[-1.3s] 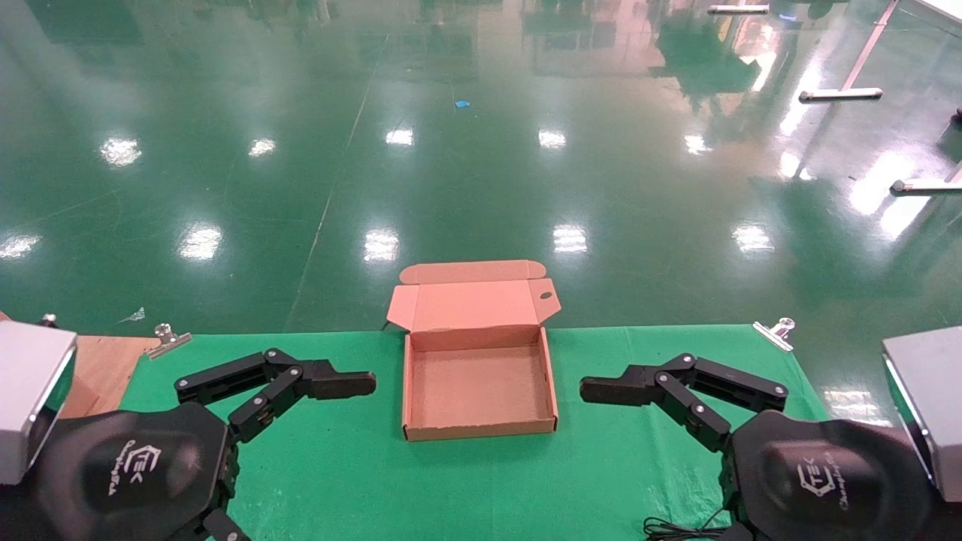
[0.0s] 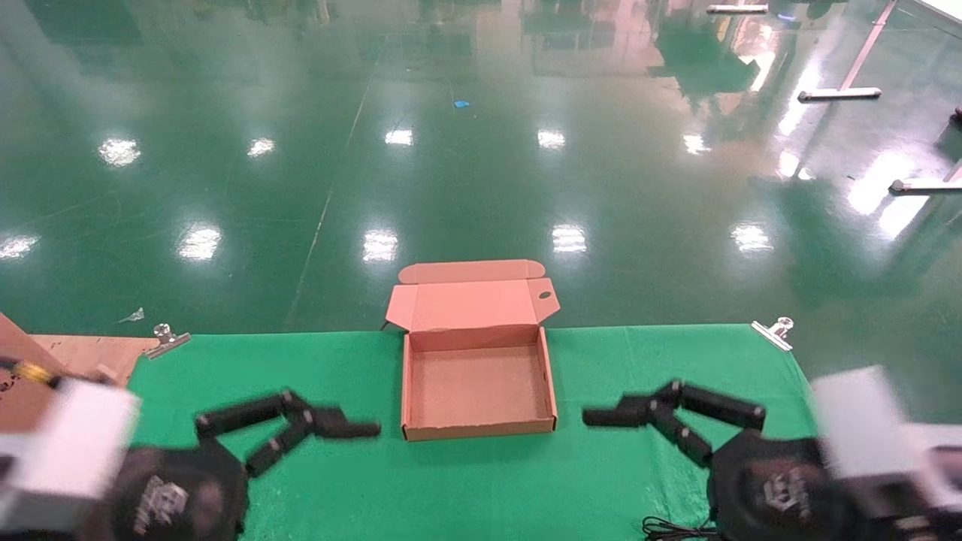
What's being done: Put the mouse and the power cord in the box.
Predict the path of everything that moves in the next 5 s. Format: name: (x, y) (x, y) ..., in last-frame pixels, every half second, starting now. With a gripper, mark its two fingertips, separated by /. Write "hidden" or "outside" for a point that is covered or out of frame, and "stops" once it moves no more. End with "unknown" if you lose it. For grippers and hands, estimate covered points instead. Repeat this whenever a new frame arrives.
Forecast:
black wired mouse: (791, 521) (791, 521) (791, 521) (791, 521) (791, 521) (791, 521) (786, 518) (764, 500) (640, 388) (545, 302) (565, 325)
black bundled power cord: hidden hidden hidden hidden hidden hidden hidden (243, 527) (341, 383) (430, 274) (486, 308)
robot's left gripper: outside/(371, 441) outside/(298, 498) outside/(240, 518) outside outside outside outside (228, 536)/(232, 521) (314, 362)/(318, 348) (409, 295)/(412, 282) (473, 314)/(474, 302)
robot's right gripper: outside/(598, 474) outside/(678, 514) outside/(693, 494) outside/(681, 501) outside/(680, 506) outside/(679, 524) outside/(681, 539) (671, 491)/(668, 483) (611, 344)/(609, 337) (537, 279)/(535, 275) (549, 290)/(547, 285)

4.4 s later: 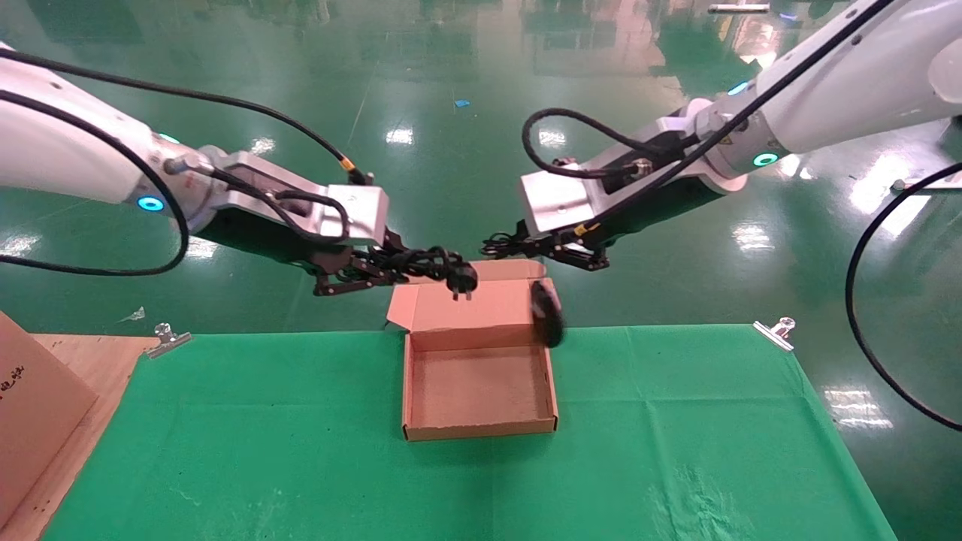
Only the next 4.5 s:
black wired mouse: (541, 298) (561, 320) (579, 344) (578, 357) (550, 350) (481, 368) (467, 386) (480, 402) stops
black bundled power cord: (419, 267) (475, 301) (497, 341) (480, 371) stops
robot's left gripper: (393, 294)/(396, 280) (467, 310)/(469, 297) (469, 348)/(471, 338) (468, 368)/(471, 357) (478, 366)/(482, 345) (432, 368)/(429, 325) (368, 375)/(356, 319) (357, 375)/(341, 319) (374, 371)/(355, 313) (393, 368)/(369, 303)
robot's right gripper: (544, 282)/(542, 277) (542, 285)/(540, 280) (575, 316)/(573, 311) (578, 340)/(576, 336) (547, 329)/(545, 324) (487, 345)/(486, 341) (455, 355)/(454, 350) (467, 374)/(465, 367) (460, 404)/(458, 380) (456, 441)/(464, 389)

